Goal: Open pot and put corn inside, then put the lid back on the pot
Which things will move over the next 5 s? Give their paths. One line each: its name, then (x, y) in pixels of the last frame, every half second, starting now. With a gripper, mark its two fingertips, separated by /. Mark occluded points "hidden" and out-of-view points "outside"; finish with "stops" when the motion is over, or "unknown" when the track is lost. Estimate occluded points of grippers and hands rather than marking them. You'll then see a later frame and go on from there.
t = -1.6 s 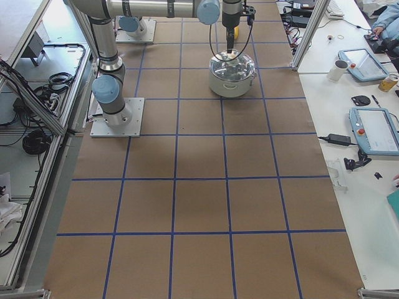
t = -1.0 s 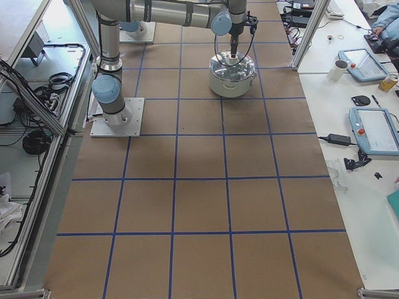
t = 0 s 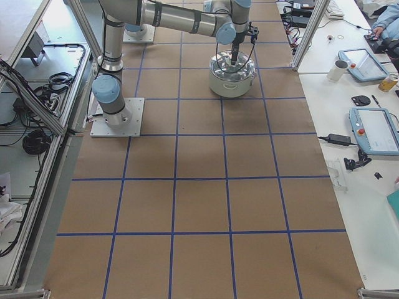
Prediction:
glass pot lid: (232, 65) (232, 65) (232, 65) (233, 66) (234, 67) (235, 71) (232, 93) (228, 100) stops
robot's left gripper: (227, 16)/(239, 19) (227, 22)/(240, 24) (229, 26)/(241, 28) (228, 28)/(240, 30) (232, 30)/(238, 30) (236, 20)/(242, 20) (239, 15)/(244, 15) (237, 29)/(243, 28) (230, 45)/(236, 44) (226, 58)/(231, 57) (225, 63)/(231, 62)
robot's right gripper: (234, 53)/(233, 64) (234, 55)/(233, 65) (234, 57)/(234, 64) (236, 56)/(235, 63) (238, 53)/(238, 59) (238, 60)/(239, 67) (235, 81)/(237, 89) (230, 90)/(233, 99) stops

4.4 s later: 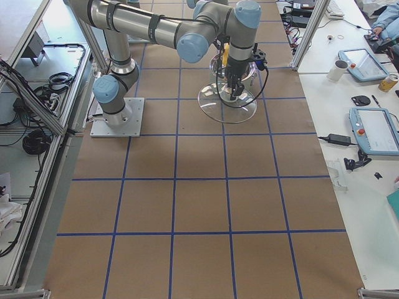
glass pot lid: (227, 102) (228, 102) (228, 101) (230, 97) (234, 88) (237, 77) (235, 65) (234, 64) stops
yellow corn cob: (226, 55) (226, 61) hidden hidden hidden (232, 73) stops
robot's left gripper: (226, 55)/(232, 54) (225, 63)/(230, 62) (222, 62)/(236, 59) (222, 53)/(238, 52) (230, 34)/(243, 34) (234, 9)/(242, 13) outside outside outside outside outside
robot's right gripper: (230, 91)/(233, 99) (230, 91)/(234, 99) (230, 91)/(234, 99) (232, 87)/(235, 95) (237, 79)/(239, 87) (241, 66)/(242, 73) (239, 54)/(239, 61) (237, 54)/(237, 60) (236, 54)/(236, 60) stops

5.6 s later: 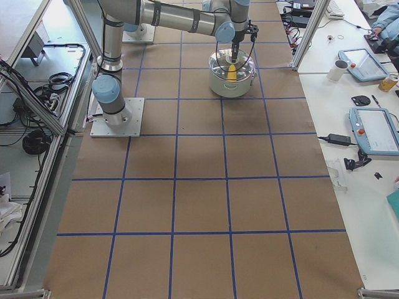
robot's right gripper: (234, 55)/(234, 62) (234, 56)/(234, 62) (235, 56)/(234, 62) (235, 56)/(234, 62) (235, 52)/(235, 63) (239, 43)/(240, 55) (223, 35)/(225, 47) (218, 32)/(220, 44) stops

